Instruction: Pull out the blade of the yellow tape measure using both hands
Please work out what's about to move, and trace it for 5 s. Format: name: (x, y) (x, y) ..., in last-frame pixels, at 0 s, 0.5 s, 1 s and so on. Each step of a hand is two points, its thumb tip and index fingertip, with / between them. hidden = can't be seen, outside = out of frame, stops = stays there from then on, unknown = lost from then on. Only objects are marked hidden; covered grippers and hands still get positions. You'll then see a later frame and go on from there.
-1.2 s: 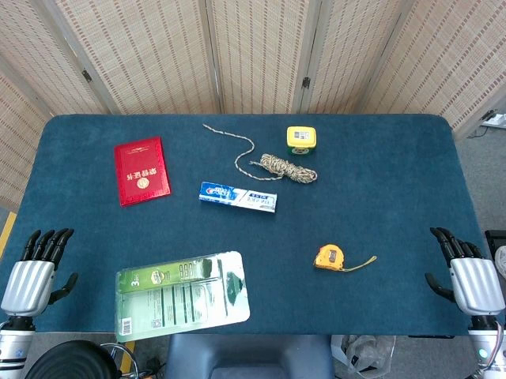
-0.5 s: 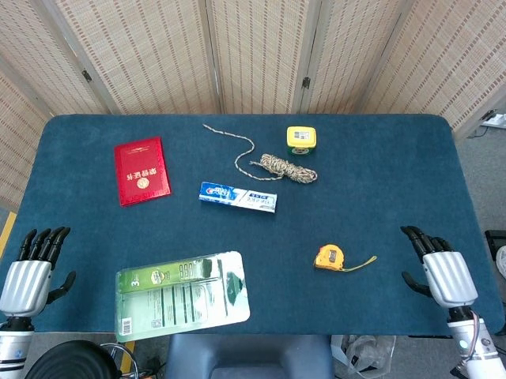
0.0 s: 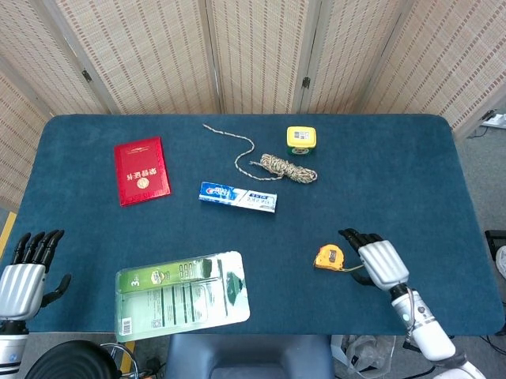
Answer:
yellow tape measure: (330, 257) (330, 257) (329, 257) (324, 255) (304, 242) (266, 223) (230, 214) (213, 212) (203, 210) (198, 210) (198, 211)
left robot hand: (69, 276)/(63, 231) (66, 278)/(60, 233) (66, 278)/(61, 233) (71, 273)/(65, 229) (97, 254)/(94, 210) (139, 233)/(139, 188) (166, 226)/(163, 181) (178, 221)/(172, 178) (185, 220)/(179, 177) (189, 221)/(182, 178) (190, 221)/(183, 179)
right robot hand: (351, 272)/(340, 231) (335, 270)/(320, 240) (334, 271)/(320, 243) (328, 269)/(315, 242) (308, 256)/(295, 228) (270, 236)/(256, 206) (234, 227)/(220, 197) (217, 226)/(203, 195) (207, 224)/(192, 194) (202, 224)/(188, 195) (202, 224)/(187, 195)

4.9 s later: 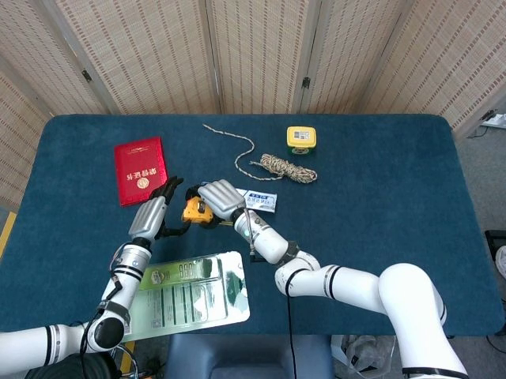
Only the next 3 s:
yellow tape measure: (198, 211) (200, 210) (202, 210) (206, 209) (218, 205) (250, 202) (289, 200)
left robot hand: (190, 221)/(183, 179) (186, 217)/(177, 177) (180, 212)/(176, 189) (175, 208)/(177, 203) (166, 204)/(168, 200) (150, 201)/(152, 197) (131, 198)/(133, 195)
right robot hand: (202, 224)/(187, 195) (203, 224)/(189, 195) (206, 224)/(191, 194) (209, 223)/(194, 193) (221, 219)/(207, 189) (253, 216)/(240, 186) (292, 214)/(278, 184)

